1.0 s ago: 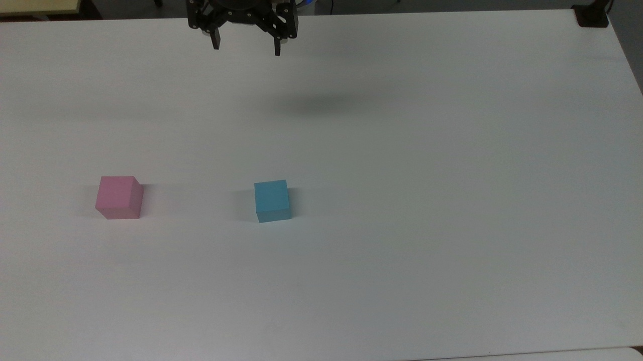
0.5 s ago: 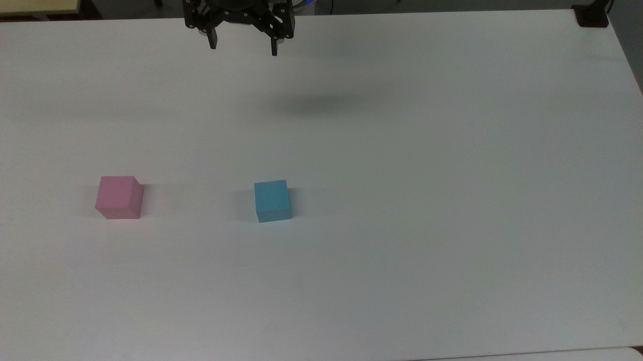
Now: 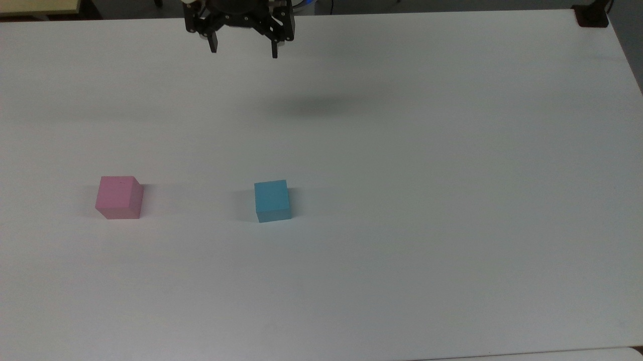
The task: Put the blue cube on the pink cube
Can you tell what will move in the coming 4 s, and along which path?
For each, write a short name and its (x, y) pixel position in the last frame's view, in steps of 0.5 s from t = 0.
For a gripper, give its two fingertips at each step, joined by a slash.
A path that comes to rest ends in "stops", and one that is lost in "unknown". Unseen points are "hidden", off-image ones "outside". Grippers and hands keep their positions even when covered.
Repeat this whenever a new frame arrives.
blue cube: (272, 201) (272, 201) (272, 201) (275, 201) (264, 206) (160, 181) (118, 175) (106, 185) (106, 185)
gripper: (217, 51)/(272, 55) (236, 123)/(286, 124) (247, 170)/(293, 170) (259, 196)/(301, 195) (253, 203)/(283, 203) (147, 177)/(179, 178) (104, 172)/(137, 172) (88, 180)/(130, 181) (69, 159)/(123, 162)

